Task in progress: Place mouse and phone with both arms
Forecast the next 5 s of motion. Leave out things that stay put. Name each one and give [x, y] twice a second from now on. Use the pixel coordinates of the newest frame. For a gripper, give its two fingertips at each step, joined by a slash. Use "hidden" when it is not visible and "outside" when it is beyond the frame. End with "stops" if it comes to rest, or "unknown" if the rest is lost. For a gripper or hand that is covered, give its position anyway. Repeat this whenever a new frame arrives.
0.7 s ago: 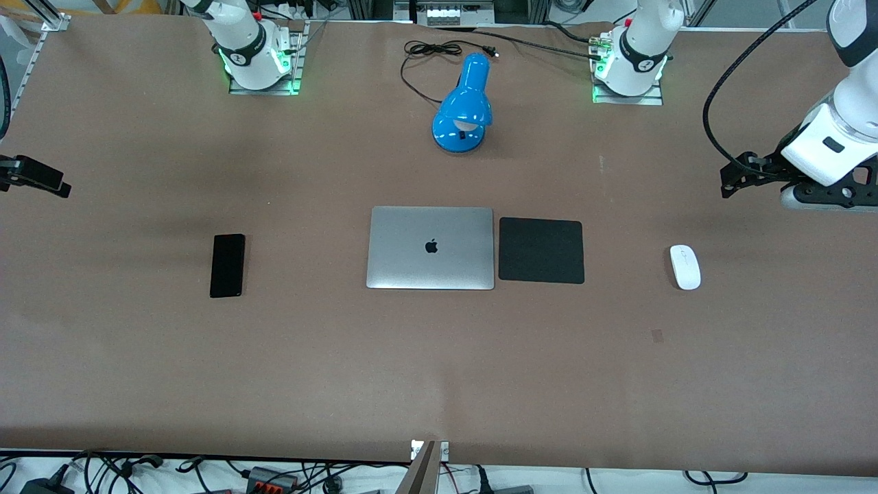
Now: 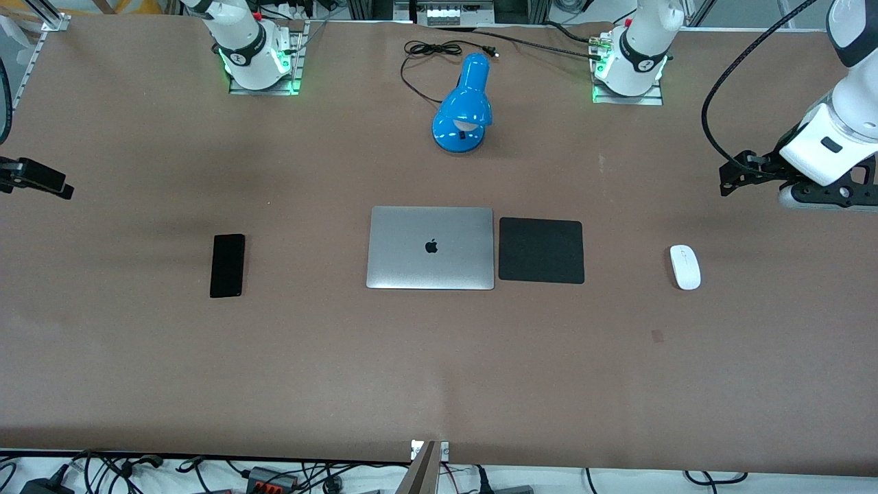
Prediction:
black phone: [228, 265] [228, 265] [228, 265] [228, 265] [228, 265] [268, 268] [318, 272] [327, 270] stops
white mouse: [685, 266] [685, 266] [685, 266] [685, 266] [685, 266] [685, 266] [685, 266] [682, 265] [609, 257] [577, 255] [569, 255]
robot's left gripper: [723, 192]/[777, 194] [722, 191]/[777, 193] [711, 189]/[762, 190] [714, 223]/[757, 222] [683, 271]/[720, 274] [673, 269]/[708, 272] [673, 269]/[696, 271] [677, 272]/[702, 275] [591, 256]/[616, 261] [557, 256]/[581, 259] [557, 256]/[581, 260]
robot's right gripper: [17, 188]/[70, 194] [113, 237]/[154, 240] [194, 256]/[229, 260] [204, 253]/[238, 258] [210, 254]/[243, 257] [213, 257]/[244, 260] [303, 263]/[331, 266] [309, 264]/[341, 270] [210, 272]/[244, 288] [93, 190]/[138, 206] [54, 187]/[102, 207]

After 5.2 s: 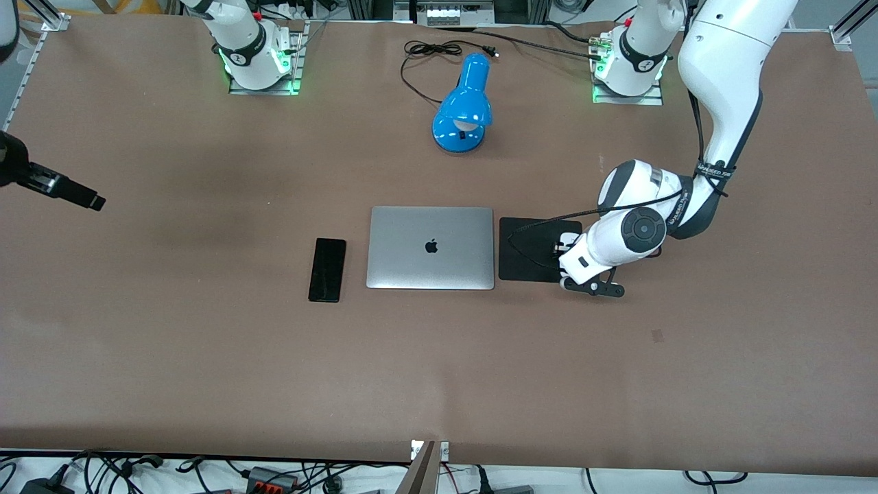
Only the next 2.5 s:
white mouse: [569, 255] [559, 253] [543, 249] stops
robot's left gripper: [557, 256]/[581, 260] [550, 253]/[573, 256] [529, 249]/[552, 250] [539, 262]/[576, 262] [615, 256]/[663, 254] [692, 211]/[747, 213]

